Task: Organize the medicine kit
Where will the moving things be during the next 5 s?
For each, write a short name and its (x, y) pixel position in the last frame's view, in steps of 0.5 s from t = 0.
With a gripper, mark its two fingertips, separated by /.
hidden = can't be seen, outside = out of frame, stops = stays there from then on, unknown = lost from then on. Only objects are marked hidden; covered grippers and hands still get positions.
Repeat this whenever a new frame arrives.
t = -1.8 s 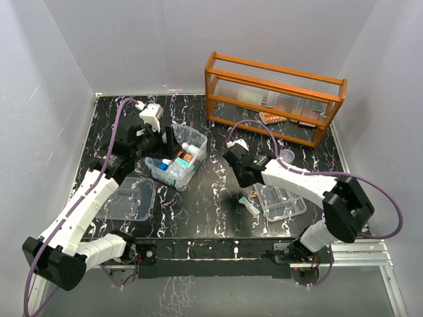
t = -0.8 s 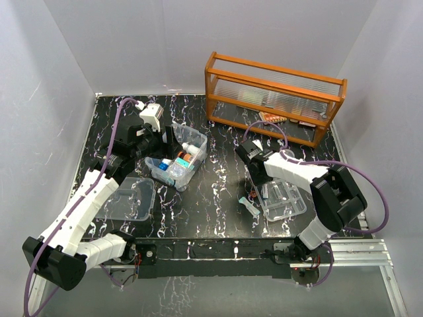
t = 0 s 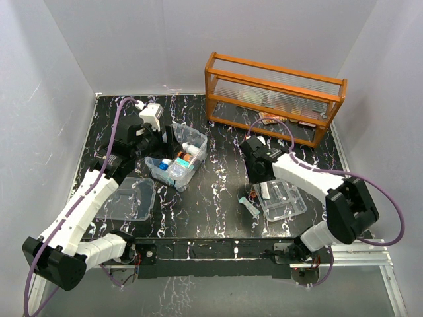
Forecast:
teal and white sachet: (249, 207) (249, 207) (252, 202) (256, 195) (259, 190) (264, 192) (266, 193) stops
robot's right gripper: (255, 182)/(265, 180) (240, 199)/(252, 195) (247, 210)/(254, 207) (249, 206)/(251, 205) (255, 186)/(257, 186) (261, 189)/(263, 189) (263, 196)/(269, 195) (262, 188)/(266, 187) (263, 189)/(266, 189) (253, 189)/(259, 189) (244, 194)/(252, 194)

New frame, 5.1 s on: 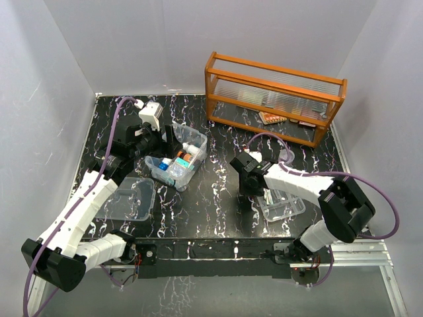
clear divided tray: (278, 195) (280, 195) (280, 195) (280, 195) (280, 195) (280, 195) (280, 195) (279, 196) (271, 197) (258, 198) (242, 198)
white sachet: (266, 193) (268, 192) (268, 192) (268, 192) (268, 192) (268, 192) (267, 193) (266, 194) (261, 196) (248, 197) (231, 199)
teal and white sachet: (268, 193) (270, 191) (270, 191) (270, 191) (270, 191) (270, 191) (269, 192) (268, 192) (262, 195) (250, 197) (233, 198)
robot's right gripper: (244, 195)/(252, 195) (245, 195)/(256, 196) (245, 192)/(253, 193) (250, 185)/(256, 186) (275, 173)/(281, 175) (277, 174)/(283, 176) (273, 173)/(283, 176) (268, 177)/(284, 181) (262, 186)/(277, 190) (239, 190)/(252, 192) (217, 193)/(231, 193)

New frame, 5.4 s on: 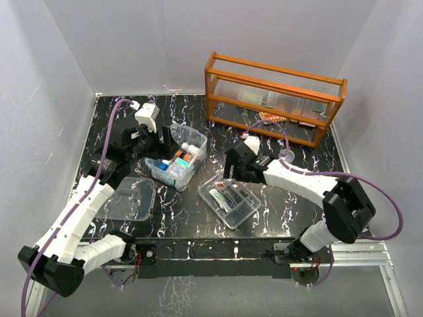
small green box: hidden hidden (258, 166) (258, 166) hidden hidden (239, 214) stops
robot's right gripper: (228, 175)/(248, 178) (248, 166)/(271, 166) (250, 166)/(270, 165) (249, 164)/(262, 163) (250, 167)/(263, 166) (235, 194)/(249, 190) (232, 212)/(245, 207) (229, 214)/(244, 207) (228, 205)/(242, 199) (226, 198)/(234, 194) (225, 199)/(231, 195)

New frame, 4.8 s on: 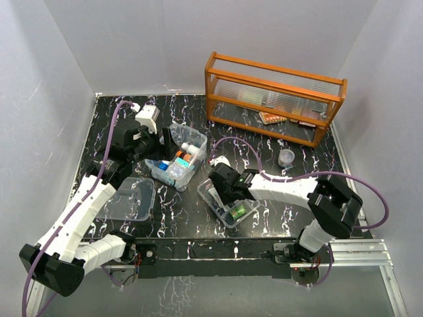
clear medicine box with red cross: (177, 157) (177, 157) (177, 157) (177, 157) (178, 158) (186, 162) (194, 165) (198, 166) stops
clear divided tray: (228, 198) (228, 198) (228, 197) (230, 196) (232, 193) (238, 188) (244, 180) (241, 165) (223, 158) (200, 158) (199, 159)
white sachet: (217, 198) (216, 198) (216, 197) (218, 194) (220, 190) (225, 183) (230, 176) (227, 161) (209, 154) (188, 154) (186, 156)
teal and white sachet: (219, 199) (218, 198) (218, 197) (219, 194) (222, 190) (227, 184) (232, 176) (229, 162) (211, 154) (190, 155) (188, 156)
small green box: (238, 213) (237, 212) (235, 211) (236, 210) (237, 207) (241, 204) (245, 198) (242, 184) (226, 175) (206, 172) (204, 173)
robot's left gripper: (161, 144)/(179, 147) (161, 144)/(179, 146) (151, 143)/(175, 143) (144, 148)/(166, 146) (158, 153)/(172, 151) (166, 167)/(175, 164) (179, 172)/(186, 170) (172, 156)/(184, 152) (158, 152)/(167, 147) (147, 159)/(156, 153) (147, 163)/(157, 158)
robot's right gripper: (225, 198)/(232, 194) (223, 199)/(230, 195) (224, 196)/(228, 194) (226, 192)/(231, 190) (229, 189)/(234, 187) (235, 185)/(240, 184) (242, 176)/(247, 175) (238, 162)/(243, 161) (214, 151)/(219, 150) (197, 155)/(202, 153) (197, 156)/(202, 155)

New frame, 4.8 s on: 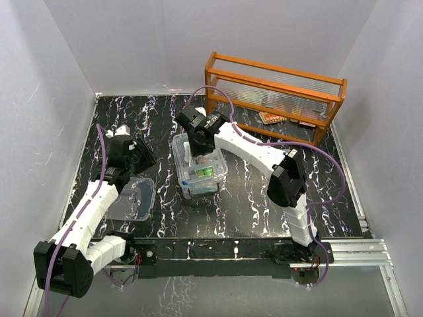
clear medicine box with red cross: (198, 166) (198, 166) (198, 166) (198, 166) (198, 166) (198, 166) (197, 166) (197, 165) (200, 166) (204, 171) (206, 172)
clear divided tray: (199, 158) (198, 160) (198, 161) (198, 162) (197, 161) (197, 160) (197, 160) (197, 160) (201, 160) (205, 164) (206, 165)
white sachet: (186, 155) (186, 157) (185, 158) (185, 158) (185, 158) (186, 158) (186, 158) (186, 160) (191, 165) (198, 173) (200, 176)
teal and white sachet: (188, 155) (188, 157) (187, 158) (187, 158) (187, 158) (188, 158) (188, 158) (188, 160) (193, 164) (201, 172) (203, 174)
small round red tin: hidden hidden hidden hidden hidden (196, 146) (195, 146) (193, 146) (190, 150) (189, 160) (189, 162)
small green box: (205, 172) (203, 174) (201, 175) (200, 176) (200, 176) (200, 176) (201, 176) (205, 175) (217, 170) (225, 166) (227, 165)
robot's left gripper: (147, 162)/(156, 156) (147, 163)/(157, 158) (148, 164)/(158, 158) (148, 164)/(159, 158) (150, 155)/(162, 149) (161, 132)/(179, 129) (179, 140)/(192, 140) (178, 143)/(189, 143) (173, 155)/(183, 154) (177, 178)/(187, 176) (150, 173)/(163, 169)
robot's right gripper: (197, 155)/(202, 154) (197, 156)/(202, 155) (195, 160)/(200, 159) (195, 160)/(200, 159) (192, 155)/(202, 154) (210, 168)/(225, 167) (209, 181)/(219, 180) (213, 181)/(222, 179) (227, 171)/(235, 170) (237, 160)/(244, 160) (239, 157)/(248, 158)

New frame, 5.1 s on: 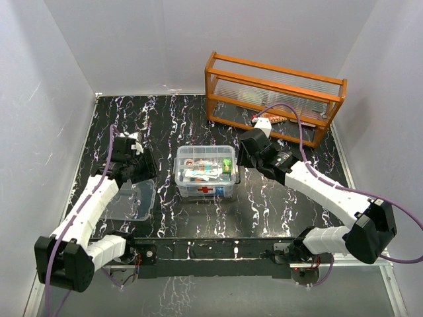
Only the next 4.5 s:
clear plastic lid: (126, 199) (126, 199) (126, 192) (127, 167) (137, 140) (159, 121) (180, 115) (186, 123) (185, 132) (184, 141)
robot's left gripper: (149, 177)/(160, 173) (151, 187)/(159, 184) (153, 183)/(156, 182) (151, 164)/(152, 164) (146, 122)/(147, 121) (151, 99)/(151, 99) (172, 92)/(172, 91) (178, 100)/(178, 99) (175, 111)/(174, 111) (176, 113)/(175, 113)
robot's right gripper: (239, 156)/(248, 157) (240, 155)/(249, 156) (240, 155)/(249, 156) (235, 154)/(245, 155) (207, 144)/(220, 142) (167, 148)/(183, 136) (194, 144)/(210, 126) (207, 139)/(222, 122) (195, 139)/(203, 127) (196, 136)/(197, 133)

